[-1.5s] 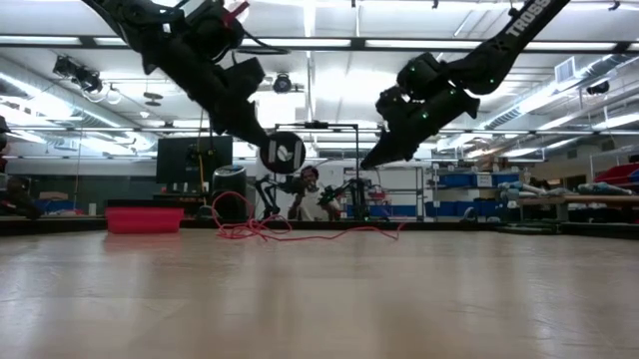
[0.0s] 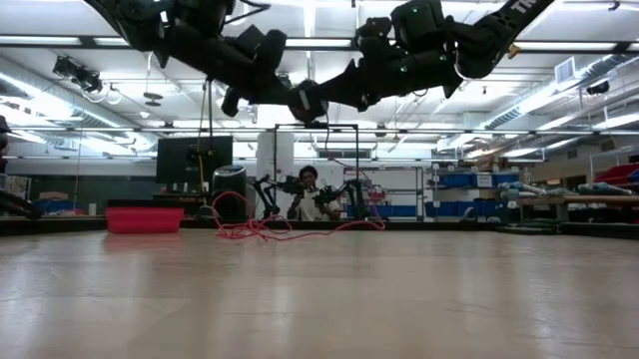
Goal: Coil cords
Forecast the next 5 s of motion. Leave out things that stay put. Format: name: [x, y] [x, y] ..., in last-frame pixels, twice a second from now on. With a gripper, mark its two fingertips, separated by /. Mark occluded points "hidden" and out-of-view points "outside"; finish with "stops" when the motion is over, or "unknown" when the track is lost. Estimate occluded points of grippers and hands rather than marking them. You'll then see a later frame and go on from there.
black spool: [309, 102] [309, 105] [309, 108] [305, 119] [310, 108] [315, 98] [315, 99] [314, 101] [313, 103] [291, 142] [279, 157]
robot's left gripper: [295, 103]/[295, 103] [306, 73]/[306, 73] [303, 97]/[303, 97] [290, 123]/[290, 123] [299, 106]/[299, 106] [302, 99]/[302, 99] [303, 95]/[303, 95] [303, 95]/[303, 95] [303, 97]/[303, 97] [278, 138]/[278, 138] [266, 152]/[266, 152]
robot's right gripper: [313, 93]/[313, 93] [316, 118]/[316, 118] [335, 146]/[335, 146] [347, 159]/[347, 163] [329, 180]/[329, 184] [323, 203]/[323, 202] [321, 202]/[321, 199] [319, 202]/[318, 198] [324, 205]/[324, 204] [335, 188]/[335, 188] [340, 169]/[340, 169]

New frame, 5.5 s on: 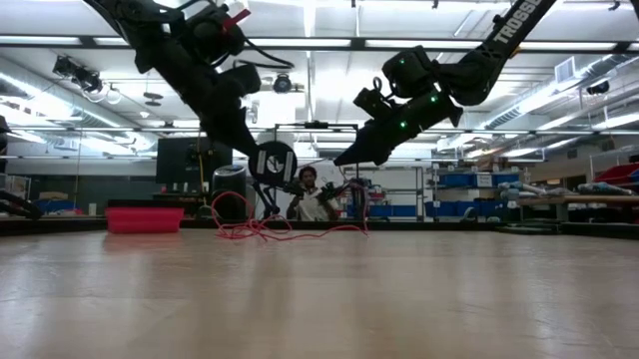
black spool: [273, 164] [272, 167] [280, 160] [302, 138] [314, 120] [324, 114] [319, 134] [304, 169] [322, 139] [338, 115] [339, 111]
robot's left gripper: [259, 159]/[259, 159] [254, 163]/[254, 163] [264, 176]/[264, 176] [289, 151]/[289, 151] [303, 121]/[303, 121] [316, 110]/[316, 110] [309, 138]/[309, 137] [290, 165]/[290, 165] [303, 148]/[303, 148] [326, 113]/[326, 113] [325, 113]/[325, 113]
robot's right gripper: [338, 162]/[338, 162] [334, 157]/[334, 157] [320, 140]/[320, 140] [306, 125]/[306, 125] [305, 127]/[305, 127] [328, 164]/[328, 164] [338, 178]/[339, 178] [356, 197]/[357, 197] [341, 181]/[341, 182] [343, 179]/[342, 181] [354, 182]/[353, 182]

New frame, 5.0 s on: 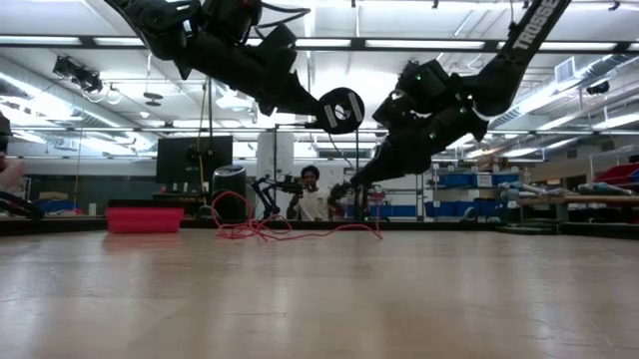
black spool: [339, 111] [338, 112] [337, 114] [336, 113] [340, 106] [336, 114] [329, 123] [321, 131] [317, 133] [323, 112] [330, 90]
red cord: [290, 218] [289, 218] [289, 218] [289, 218] [290, 218] [289, 218] [286, 216] [282, 215] [279, 213] [274, 213] [270, 213]
robot's left gripper: [325, 113]/[325, 113] [323, 114]/[323, 114] [317, 126]/[317, 126] [323, 114]/[323, 114] [326, 108]/[326, 108] [322, 117]/[322, 117] [318, 125]/[318, 125] [296, 149]/[296, 149] [301, 137]/[301, 137] [316, 107]/[316, 107] [322, 97]/[322, 97]
robot's right gripper: [354, 182]/[353, 182] [354, 172]/[352, 172] [349, 165]/[347, 163] [350, 170]/[349, 167] [352, 173]/[351, 171] [353, 175]/[353, 173] [353, 175]/[353, 175] [359, 148]/[359, 148] [315, 105]/[315, 105] [311, 102]/[312, 102] [331, 133]/[332, 134]

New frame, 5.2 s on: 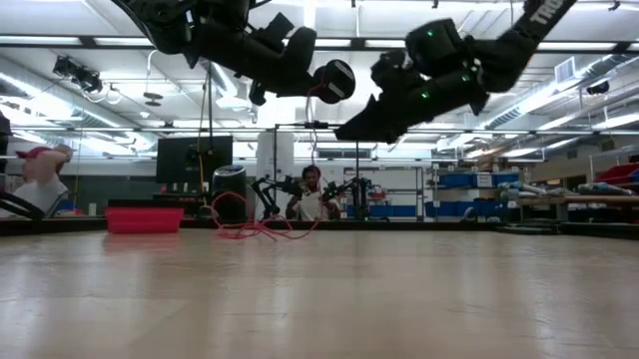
black spool: [332, 82] [337, 57] [336, 45] [337, 44] [338, 41] [336, 49] [330, 66] [325, 83] [328, 78] [331, 60] [329, 49]
red cord: [269, 213] [266, 210] [264, 208] [264, 208] [265, 208] [268, 209] [270, 208] [273, 207] [271, 206] [269, 204] [266, 200]
robot's left gripper: [323, 93]/[323, 93] [329, 69]/[329, 69] [329, 58]/[329, 58] [330, 57]/[330, 57] [329, 54]/[329, 54] [330, 55]/[330, 55] [324, 92]/[324, 92] [311, 97]/[311, 97] [320, 87]/[320, 87] [319, 66]/[319, 66] [320, 60]/[320, 60]
robot's right gripper: [337, 134]/[338, 136] [335, 111]/[336, 116] [316, 103]/[316, 112] [311, 100]/[311, 108] [311, 105]/[311, 106] [342, 135]/[343, 135] [375, 98]/[375, 98] [348, 64]/[348, 64] [319, 79]/[319, 79] [336, 127]/[337, 128] [338, 116]/[339, 119]

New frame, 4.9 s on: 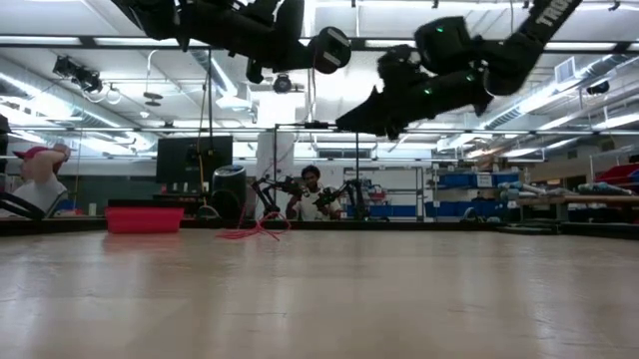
black spool: [329, 51] [329, 43] [330, 36] [328, 42] [322, 71] [316, 100] [322, 101] [328, 102] [336, 93] [340, 75] [339, 69]
red cord: [266, 200] [266, 199] [266, 197] [266, 198] [268, 201] [271, 204] [271, 205] [271, 206] [273, 206] [277, 206] [279, 206]
robot's left gripper: [319, 63]/[319, 63] [322, 48]/[322, 48] [322, 46]/[322, 46] [322, 45]/[322, 45] [322, 51]/[322, 51] [303, 105]/[303, 105] [303, 130]/[303, 130] [320, 112]/[320, 112] [325, 104]/[325, 104] [331, 84]/[331, 84] [331, 80]/[331, 80]
robot's right gripper: [337, 123]/[339, 126] [322, 115]/[322, 120] [311, 95]/[311, 99] [303, 87]/[304, 91] [313, 123]/[313, 123] [339, 126]/[339, 126] [328, 99]/[328, 99] [326, 103]/[326, 103] [325, 104]/[325, 107] [335, 125]/[335, 126] [337, 129]/[337, 129]

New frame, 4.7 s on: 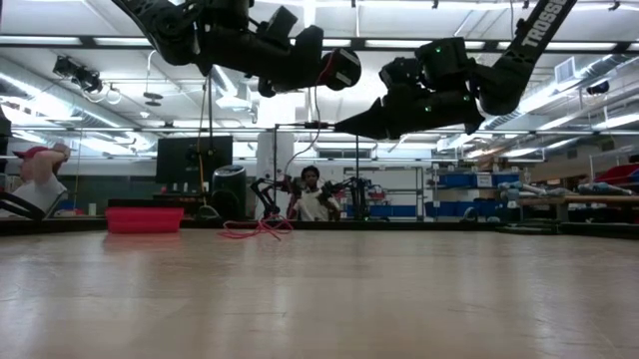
black spool: [339, 69] [339, 70] [340, 75] [346, 71] [348, 53] [346, 48] [347, 47] [348, 46] [349, 46] [349, 46] [339, 84]
red cord: [279, 206] [279, 206] [279, 207] [279, 207] [280, 205] [280, 205] [280, 205] [281, 205] [281, 205] [283, 206] [295, 211]
robot's left gripper: [331, 80]/[331, 80] [331, 81]/[331, 81] [331, 81]/[332, 81] [338, 84]/[338, 84] [340, 62]/[340, 62] [338, 59]/[338, 59] [341, 58]/[341, 58] [341, 59]/[341, 59] [341, 59]/[341, 59] [341, 59]/[341, 59] [328, 92]/[328, 92]
robot's right gripper: [337, 127]/[337, 127] [337, 129]/[337, 130] [332, 128]/[332, 131] [330, 124]/[330, 129] [319, 128]/[320, 132] [325, 124]/[325, 128] [327, 135]/[327, 139] [326, 127]/[326, 132] [316, 125]/[317, 129] [322, 140]/[322, 140] [351, 135]/[351, 135]

